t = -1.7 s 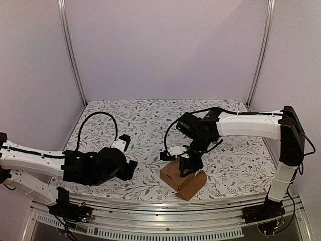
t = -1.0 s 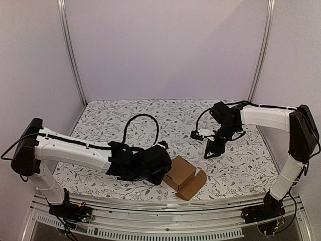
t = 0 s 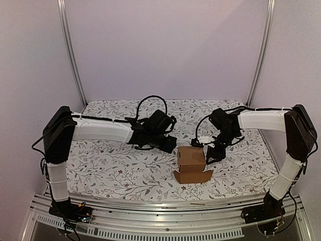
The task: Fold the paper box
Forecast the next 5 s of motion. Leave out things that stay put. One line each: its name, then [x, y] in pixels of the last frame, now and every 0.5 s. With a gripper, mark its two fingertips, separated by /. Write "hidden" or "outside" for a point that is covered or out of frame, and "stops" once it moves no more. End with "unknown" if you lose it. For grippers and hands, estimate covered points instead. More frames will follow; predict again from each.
brown cardboard box: [192, 165] [186, 167] [184, 168] [184, 168] [184, 168] [184, 168] [183, 168] [179, 166] [177, 166] [177, 165] [177, 164]
robot's left gripper: [165, 142]/[176, 146] [145, 162]/[158, 168] [141, 174]/[154, 179] [156, 173]/[165, 176] [159, 174]/[164, 175] [163, 175]/[166, 175] [166, 173]/[166, 173] [159, 168]/[159, 168] [159, 169]/[159, 169] [159, 168]/[160, 169] [160, 167]/[161, 168]
robot's right gripper: [207, 164]/[207, 158] [200, 177]/[198, 171] [206, 165]/[201, 146] [204, 156]/[203, 144] [208, 153]/[207, 139] [209, 151]/[208, 137] [214, 182]/[207, 165] [198, 183]/[188, 166] [194, 186]/[185, 168] [190, 186]/[183, 169] [188, 181]/[183, 168]

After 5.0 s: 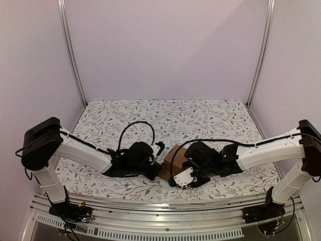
robot's left gripper: [160, 167]/[161, 168] [160, 167]/[161, 168] [159, 167]/[161, 169] [159, 167]/[160, 168] [158, 166]/[159, 167] [155, 162]/[160, 166] [155, 164]/[160, 166] [154, 166]/[160, 169] [156, 166]/[160, 168] stops
robot's right gripper: [188, 181]/[183, 168] [191, 184]/[183, 166] [190, 180]/[183, 164] [184, 174]/[180, 156] [191, 148]/[195, 128] [201, 118]/[204, 106] [203, 168]/[201, 146] [196, 179]/[187, 159] [193, 183]/[184, 164] [187, 179]/[181, 163] [184, 177]/[180, 163]

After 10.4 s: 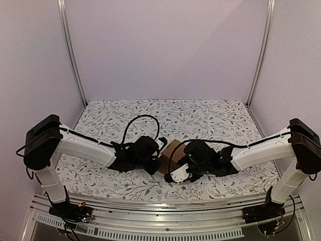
robot's left gripper: [158, 161]/[158, 161] [159, 159]/[159, 159] [161, 158]/[161, 158] [161, 158]/[161, 158] [161, 158]/[161, 158] [161, 158]/[161, 158] [160, 158]/[160, 158] [161, 157]/[161, 157] [163, 155]/[163, 155] [164, 154]/[164, 154] [160, 156]/[163, 158]

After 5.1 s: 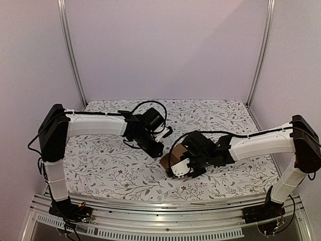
brown cardboard box: [180, 159] [183, 160] [183, 159] [184, 158] [184, 158] [184, 156] [184, 156] stops
robot's left gripper: [158, 154]/[162, 156] [164, 166]/[168, 172] [183, 172]/[188, 180] [187, 171]/[191, 178] [185, 175]/[186, 177] [183, 172]/[183, 172] [180, 171]/[183, 175] [180, 171]/[182, 173] [177, 167]/[178, 167] [176, 164]/[177, 165] [170, 162]/[174, 164]
robot's right gripper: [184, 171]/[181, 163] [189, 168]/[186, 157] [199, 150]/[198, 139] [198, 153]/[198, 143] [196, 155]/[196, 145] [196, 155]/[196, 146] [192, 147]/[192, 138] [189, 151]/[190, 142] stops

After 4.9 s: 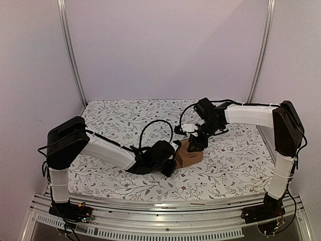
brown cardboard box: [185, 154] [185, 154] [185, 155] [185, 155] [185, 155] [184, 154] [184, 156] [184, 160] [184, 163] stops
robot's left gripper: [171, 162]/[175, 164] [166, 156]/[172, 160] [157, 137]/[164, 141] [163, 146]/[167, 149] [167, 146]/[169, 147] [168, 149]/[168, 149] [168, 158]/[168, 158] [169, 163]/[169, 163] stops
robot's right gripper: [189, 152]/[190, 143] [189, 152]/[190, 143] [194, 148]/[194, 134] [192, 163]/[190, 147] [192, 164]/[191, 150] [192, 165]/[191, 151] [195, 172]/[191, 156] [194, 180]/[187, 164] [194, 176]/[188, 161] [192, 176]/[187, 162] [190, 174]/[186, 161]

